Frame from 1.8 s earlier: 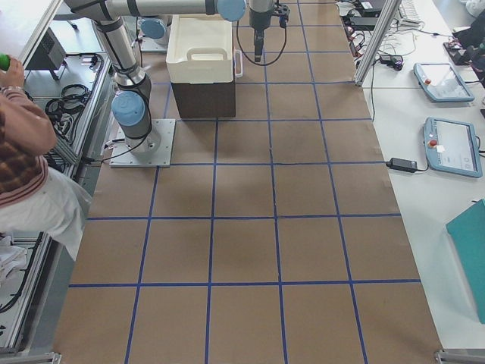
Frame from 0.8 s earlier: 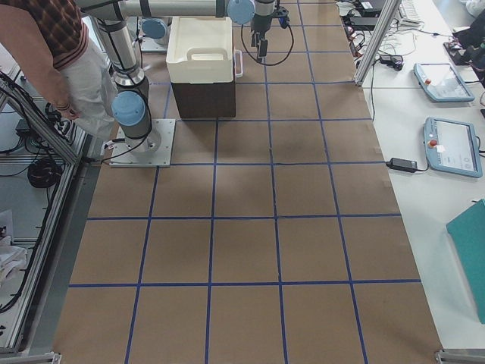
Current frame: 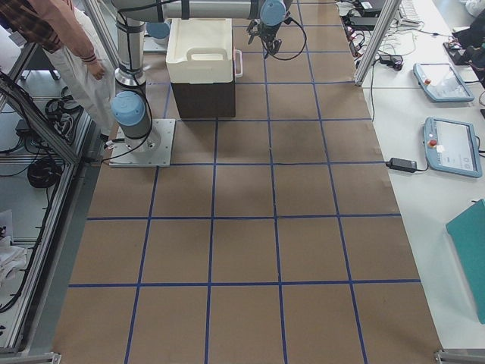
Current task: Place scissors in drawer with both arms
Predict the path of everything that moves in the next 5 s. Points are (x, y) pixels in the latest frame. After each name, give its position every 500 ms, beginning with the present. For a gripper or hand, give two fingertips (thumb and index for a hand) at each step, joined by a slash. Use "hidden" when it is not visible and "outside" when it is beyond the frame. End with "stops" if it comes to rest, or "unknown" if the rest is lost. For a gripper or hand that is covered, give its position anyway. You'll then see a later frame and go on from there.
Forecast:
wooden drawer with white handle: (216, 67) (216, 67) (216, 67) (216, 67) (216, 67) (216, 67) (216, 67) (216, 67) (216, 67) (223, 67) (230, 66)
right gripper: (266, 58)/(249, 44) (265, 59)/(248, 47) (264, 61)/(246, 51) (264, 63)/(245, 54) (262, 64)/(244, 57) (259, 67)/(241, 59) (255, 70)/(238, 61) (253, 72)/(238, 64) (252, 73)/(239, 67) (257, 72)/(246, 66) (263, 71)/(253, 66)
bystander's right hand: (105, 71)/(100, 79) (103, 89)/(98, 96) (101, 106)/(96, 113) (98, 124)/(93, 130) (93, 140)/(87, 147) (79, 155)/(74, 163) (66, 170)/(61, 178) (61, 221)/(55, 231) (55, 271)/(48, 282) outside outside

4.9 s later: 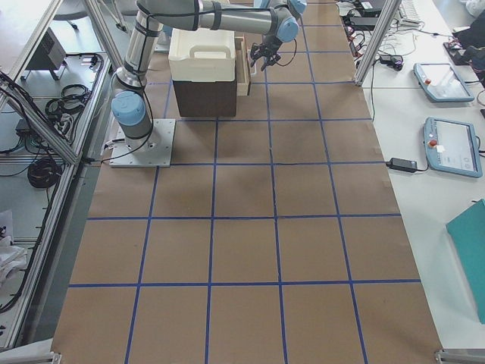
wooden drawer with white handle: (229, 66) (238, 66) (248, 67) (253, 67) stops
right gripper: (262, 71)/(252, 66) (271, 71)/(260, 66) (281, 71)/(269, 67) (286, 71)/(274, 68) (290, 71)/(277, 68) (294, 66)/(278, 63) (298, 62)/(278, 57) (300, 58)/(277, 52) (285, 63)/(267, 52) (262, 63)/(258, 56) (254, 62)/(254, 56)

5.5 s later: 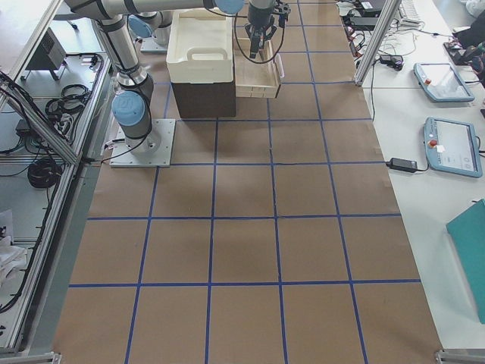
orange and grey scissors: (261, 48) (256, 52) (251, 56) (249, 59) (249, 61) stops
left gripper: (258, 44)/(263, 44) (253, 48)/(258, 48) (249, 52)/(254, 52) (247, 50)/(254, 50) (249, 43)/(257, 43) (250, 35)/(261, 35) outside outside outside outside outside

